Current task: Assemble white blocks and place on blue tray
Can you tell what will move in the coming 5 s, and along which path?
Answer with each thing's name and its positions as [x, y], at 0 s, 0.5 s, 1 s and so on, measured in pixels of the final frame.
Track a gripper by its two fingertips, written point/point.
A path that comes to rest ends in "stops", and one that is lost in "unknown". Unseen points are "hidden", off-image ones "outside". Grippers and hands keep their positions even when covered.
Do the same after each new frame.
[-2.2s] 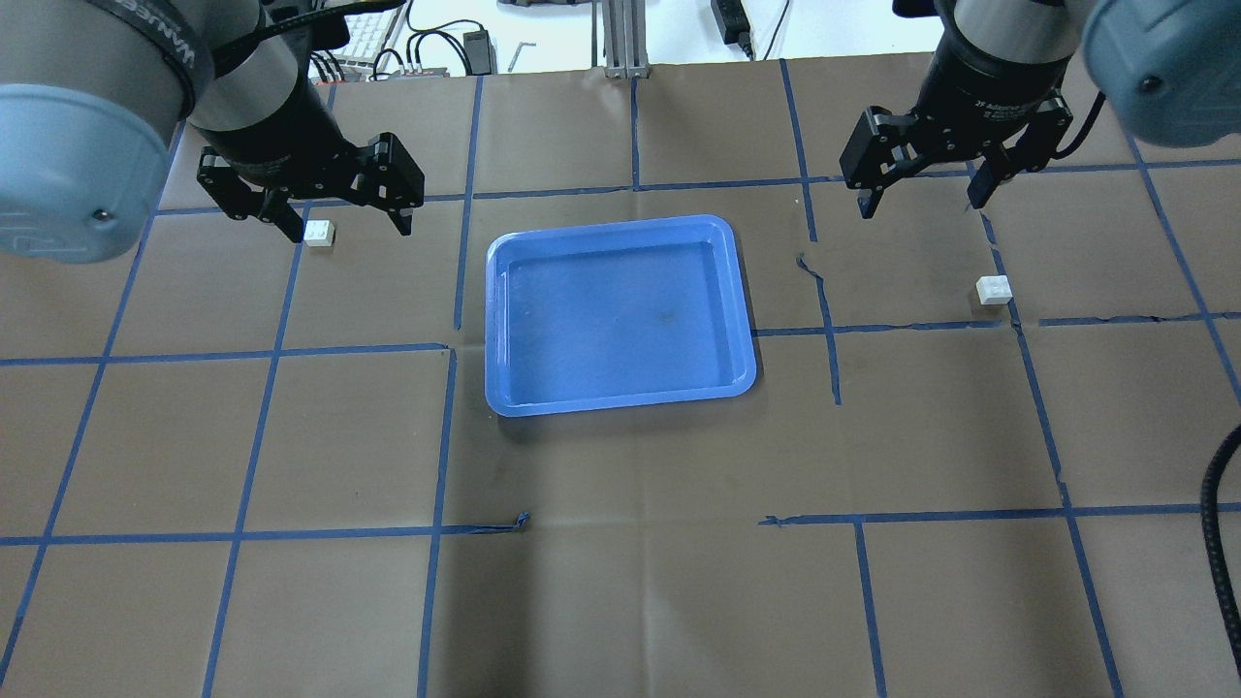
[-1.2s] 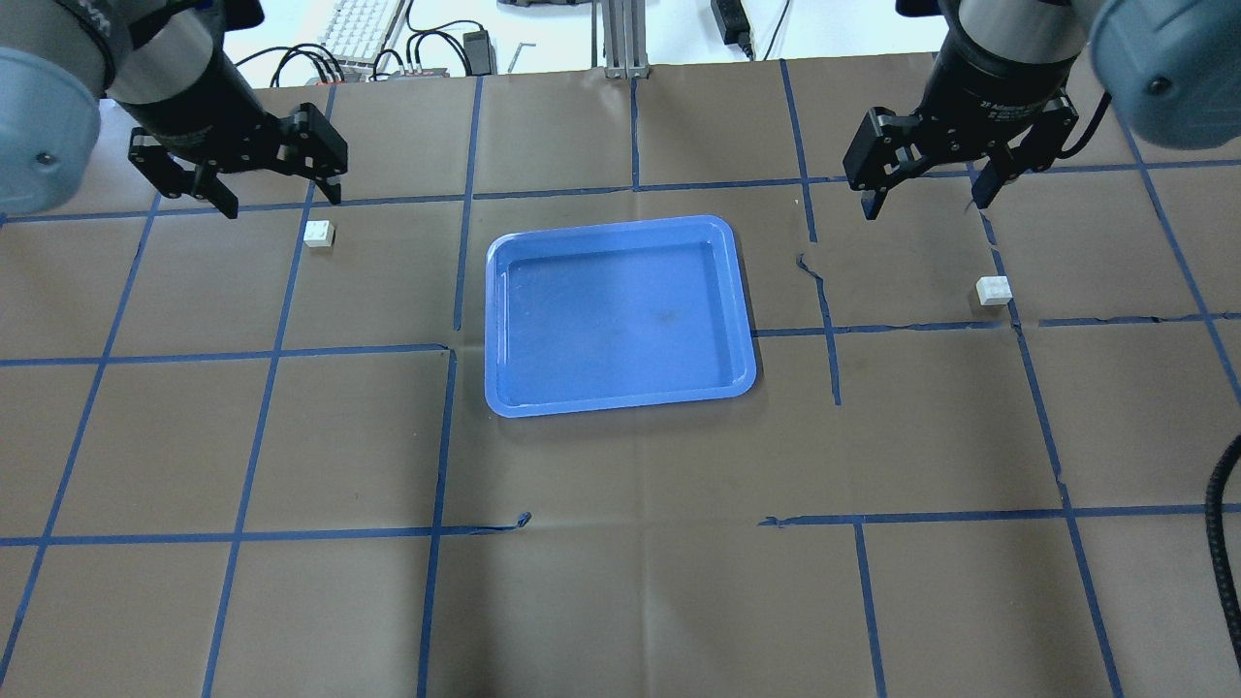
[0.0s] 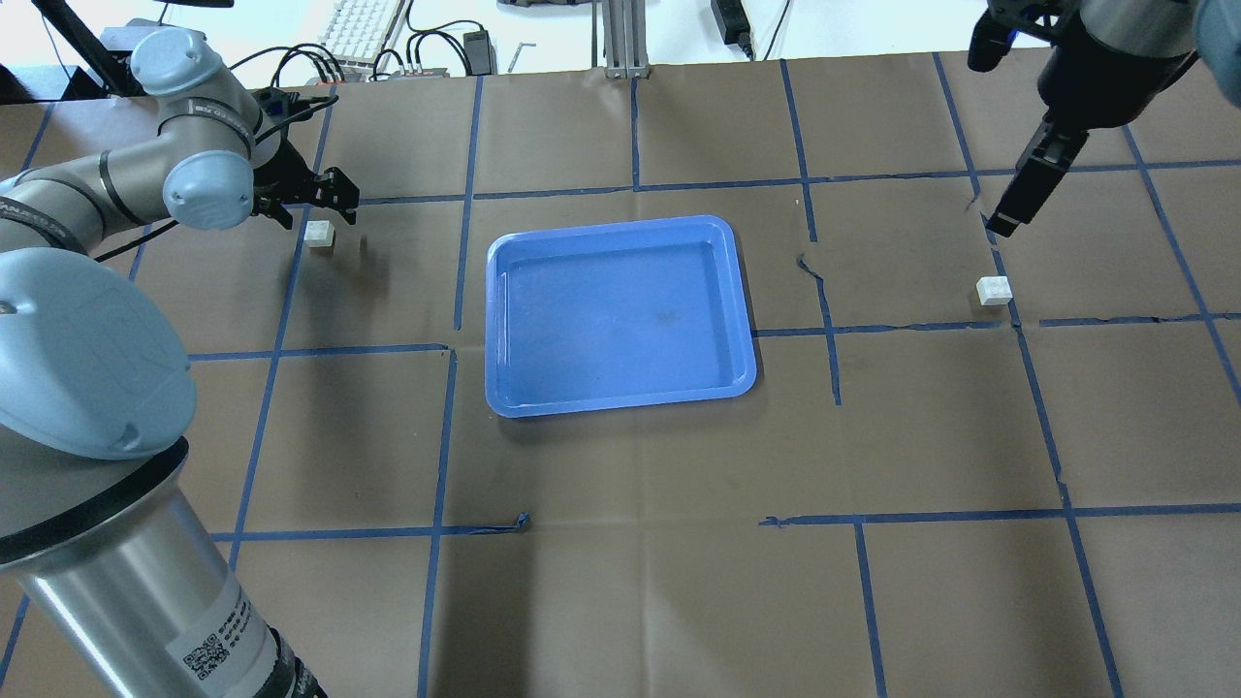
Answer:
white block: [320, 235] [321, 233] [355, 218] [435, 208] [570, 242] [589, 268] [599, 281] hidden hidden [595, 318] [595, 318]
white block: [993, 291] [993, 291] [993, 291] [993, 291] [993, 291] [993, 291] [995, 288] [998, 273] [982, 253] [935, 242] [845, 237]
robot's left gripper: [296, 226]/[354, 221] [314, 237]/[352, 235] [317, 221]/[340, 220] [432, 203]/[456, 202] [588, 257]/[613, 259] [605, 292]/[627, 303] [608, 267]/[616, 290] [606, 299]/[608, 322] [606, 311]/[608, 334] [585, 272]/[591, 335] [459, 259]/[477, 330]
robot's right gripper: [997, 229]/[1032, 168] [1044, 239]/[1029, 177] [1037, 270]/[1014, 210] [1022, 299]/[1003, 240] [1010, 320]/[991, 262] [1007, 315]/[991, 267] [999, 302]/[991, 277] [1008, 283]/[1001, 260] [994, 262]/[987, 238] [948, 254]/[941, 230] [849, 246]/[843, 223]

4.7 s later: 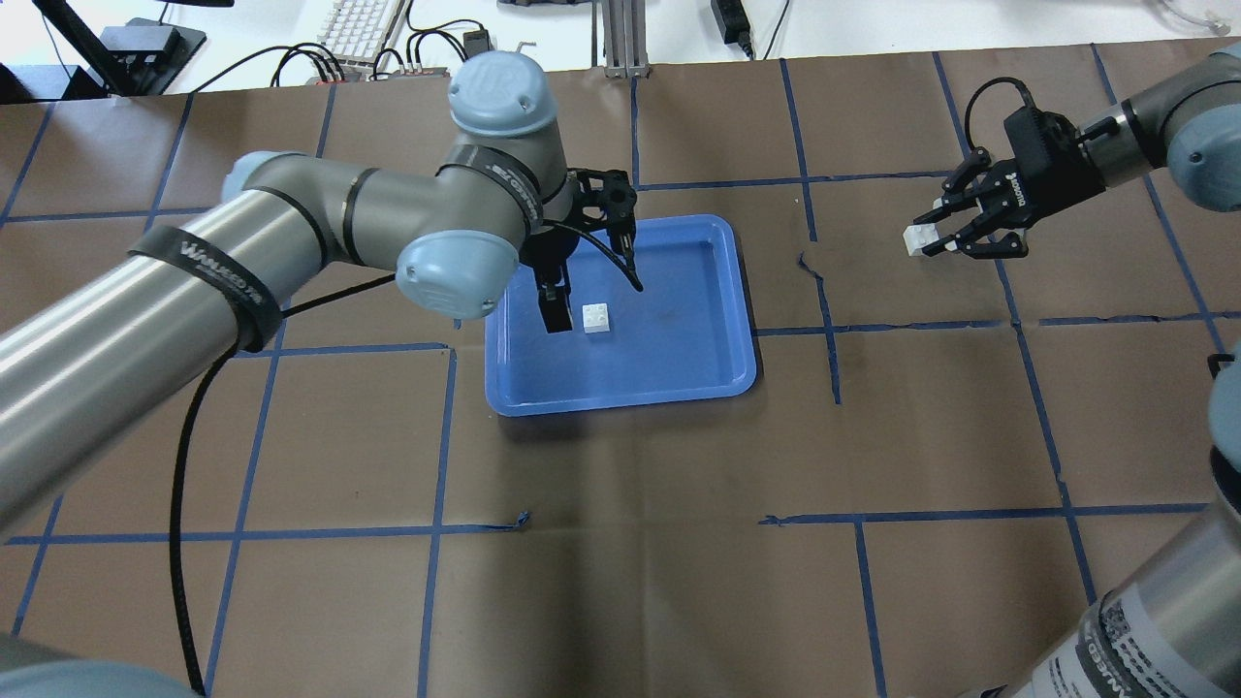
white block: [921, 239] [810, 237] [694, 261] [635, 290] [629, 300] [624, 307] [620, 311] stops
robot's left gripper: [558, 266]/[565, 330] [404, 263]/[434, 334] [280, 282]/[369, 313] [230, 269]/[334, 266] [228, 253]/[333, 243] stops
robot's right gripper: [923, 250]/[916, 227] [814, 247]/[807, 224] [678, 275]/[677, 252] [632, 301]/[633, 278] [627, 311]/[628, 288] [622, 317]/[622, 294] [620, 322]/[620, 299] stops

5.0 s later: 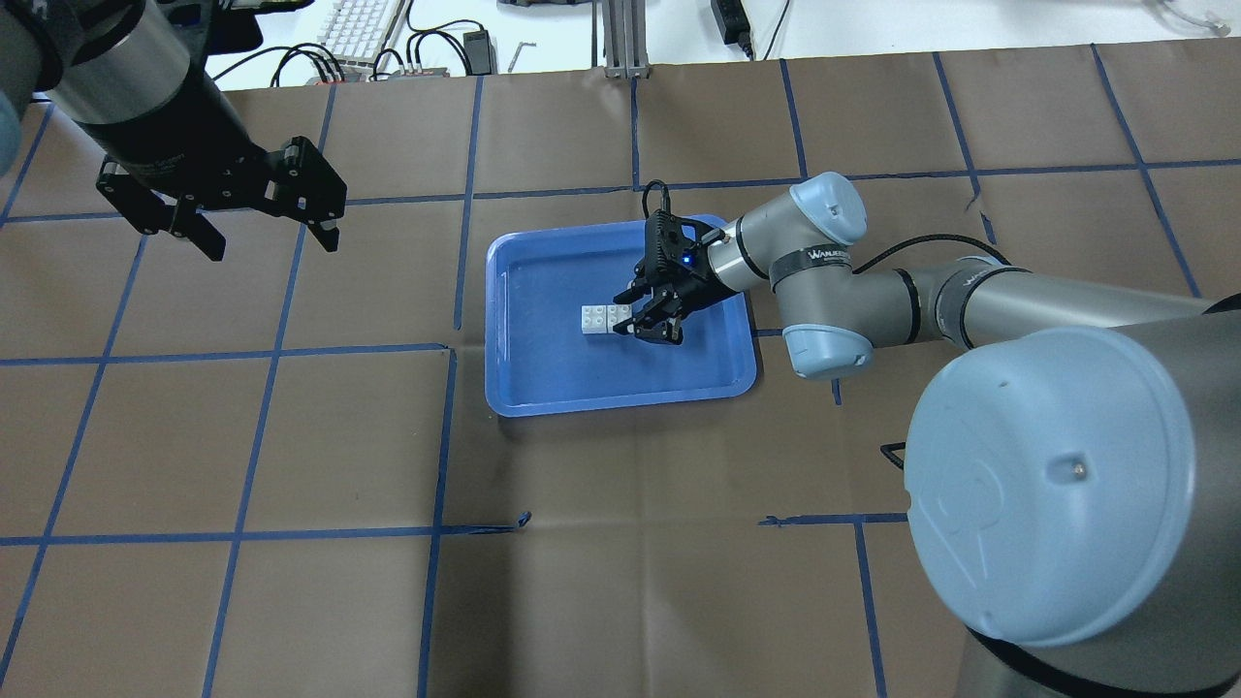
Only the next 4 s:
robot's right gripper: [619, 329]/[619, 303] [619, 330]/[620, 298] [624, 312]/[634, 255] [673, 266]/[692, 211] [767, 223]/[806, 170] [848, 211]/[929, 182] [870, 190]/[975, 182] [862, 196]/[970, 193] [860, 207]/[965, 204]

